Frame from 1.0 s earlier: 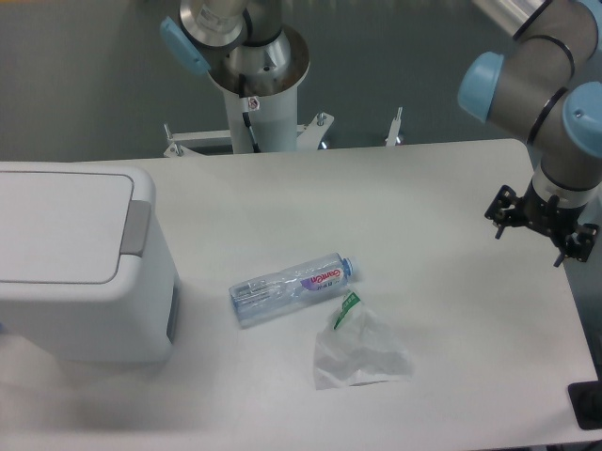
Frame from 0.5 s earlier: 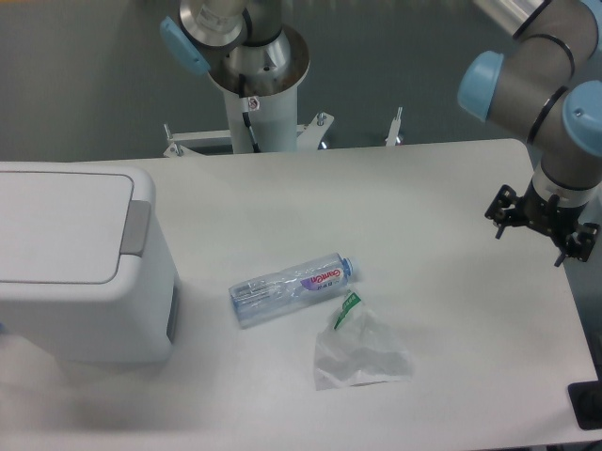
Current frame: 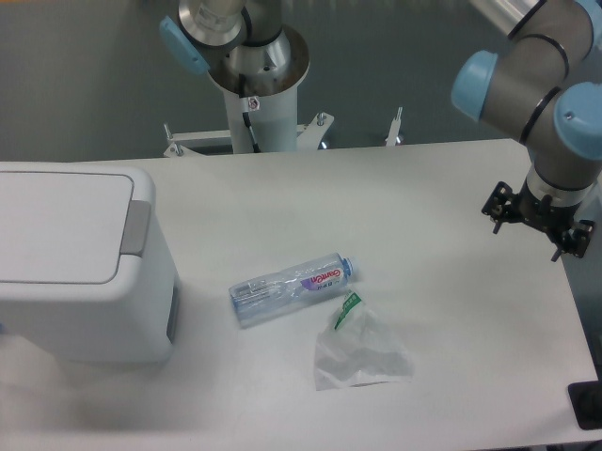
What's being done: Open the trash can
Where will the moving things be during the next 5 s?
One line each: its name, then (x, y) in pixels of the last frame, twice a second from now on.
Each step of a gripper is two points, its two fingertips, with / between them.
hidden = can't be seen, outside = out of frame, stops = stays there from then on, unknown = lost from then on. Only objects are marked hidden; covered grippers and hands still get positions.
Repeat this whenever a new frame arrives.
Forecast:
gripper: (555, 260)/(500, 236) (542, 258)/(486, 235) (499, 274)/(439, 262) (423, 286)/(365, 280) (354, 286)/(292, 281) (285, 276)/(218, 266) (244, 256)/(175, 241) (213, 255)/(143, 239) (208, 259)/(140, 244) (208, 262)/(141, 247) (206, 264)/(138, 248)

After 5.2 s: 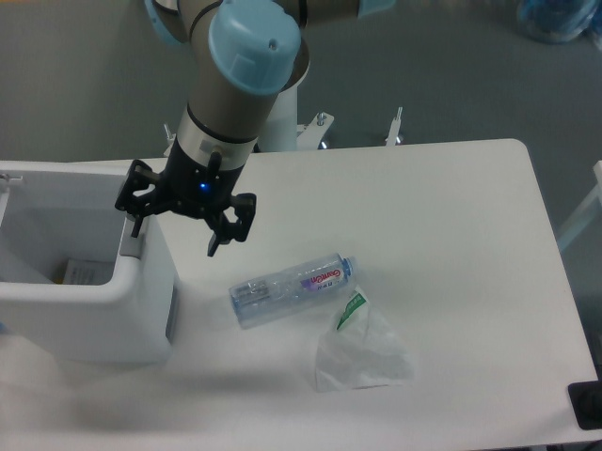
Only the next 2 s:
gripper: (203, 264)/(134, 248) (243, 265)/(172, 252) (313, 291)/(248, 288) (378, 296)/(315, 296) (443, 289)/(382, 278)

